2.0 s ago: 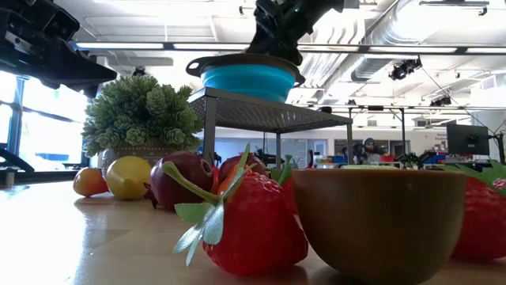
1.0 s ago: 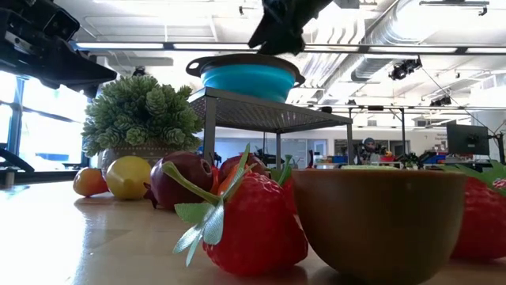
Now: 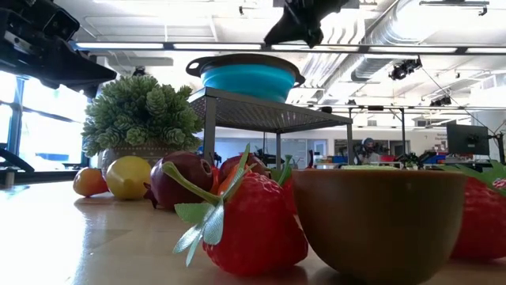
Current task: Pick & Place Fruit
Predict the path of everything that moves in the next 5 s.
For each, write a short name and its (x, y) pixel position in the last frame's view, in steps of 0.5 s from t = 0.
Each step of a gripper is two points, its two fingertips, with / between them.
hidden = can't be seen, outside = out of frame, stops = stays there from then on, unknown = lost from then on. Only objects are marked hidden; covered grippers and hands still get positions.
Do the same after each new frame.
robot's right gripper: (265, 40)/(265, 41) (284, 34)/(284, 34) (287, 40)/(287, 40) (289, 32)/(289, 32) (295, 20)/(295, 20) (305, 4)/(305, 4) outside outside outside outside outside

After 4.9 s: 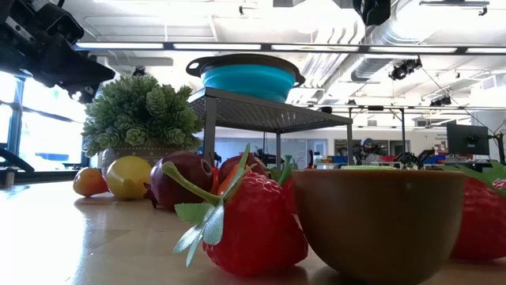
robot's right gripper: outside (332, 24)/(332, 24) (381, 99)/(381, 99) (385, 133)/(391, 134) (387, 164)/(402, 163) (384, 172)/(395, 170) (387, 179)/(395, 177) (397, 198)/(403, 193) (397, 199)/(400, 195) (399, 197)/(399, 197) (402, 198)/(402, 198)

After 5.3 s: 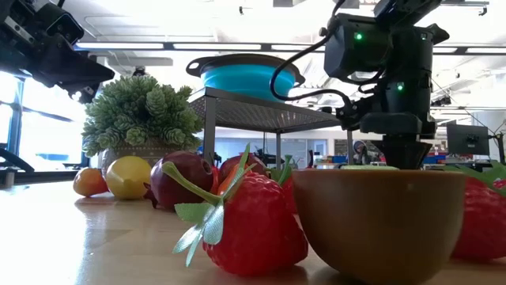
small orange-red fruit: hidden hidden hidden hidden hidden hidden (337, 94) (309, 48) (298, 33) (280, 28) (263, 39)
robot's right gripper: (399, 199)/(402, 197) (398, 199)/(401, 197) (379, 196)/(384, 194) (382, 196)/(385, 195) (383, 195)/(383, 195) (383, 173)/(383, 173) (343, 96)/(343, 97) (310, 60)/(310, 60) (298, 43)/(298, 43) (282, 39)/(282, 39) (265, 55)/(265, 55)

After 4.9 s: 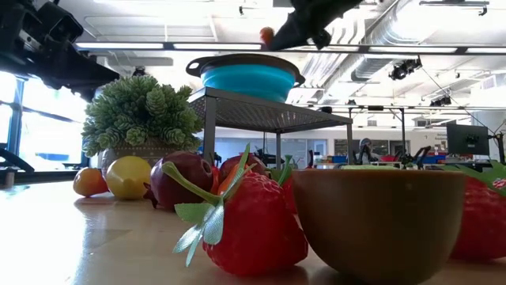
small orange-red fruit: (267, 36) (246, 51) hidden hidden hidden hidden hidden hidden hidden hidden hidden
robot's right gripper: (268, 49)/(268, 49) (252, 64)/(252, 64) (259, 76)/(260, 76) (262, 78)/(262, 79) (259, 76)/(263, 78) (276, 61)/(276, 61) (319, 67)/(319, 67) (339, 82)/(339, 82) (363, 104)/(363, 105) (361, 136)/(361, 136) (363, 145)/(363, 146)

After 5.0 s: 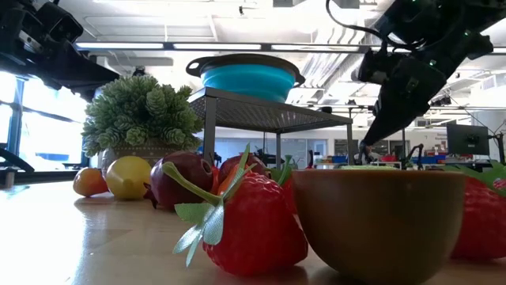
small orange-red fruit: hidden hidden hidden hidden hidden hidden hidden (339, 142) (332, 74) (314, 27) (284, 10)
robot's right gripper: (363, 145)/(363, 146) (364, 165)/(361, 166) (356, 184)/(349, 176) (345, 190)/(339, 183) (345, 189)/(341, 185) (344, 189)/(341, 186) (344, 187)/(342, 185) (334, 144)/(333, 146) (325, 67)/(324, 75) (310, 9)/(308, 20) (278, 1)/(281, 8)

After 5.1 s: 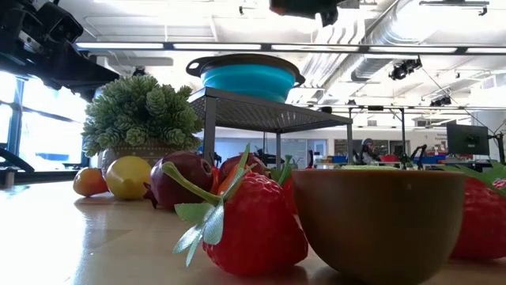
small orange-red fruit: (278, 6) (251, 25) hidden hidden hidden hidden hidden hidden hidden hidden hidden
robot's right gripper: (269, 6)/(273, 13) (238, 29)/(242, 35) (235, 70)/(239, 74) (240, 77)/(244, 81) (243, 63)/(248, 69) (278, 35)/(278, 39) (302, 37)/(302, 37) (319, 70)/(319, 70) (333, 108)/(333, 108) (355, 147)/(355, 147) (354, 149)/(354, 149)

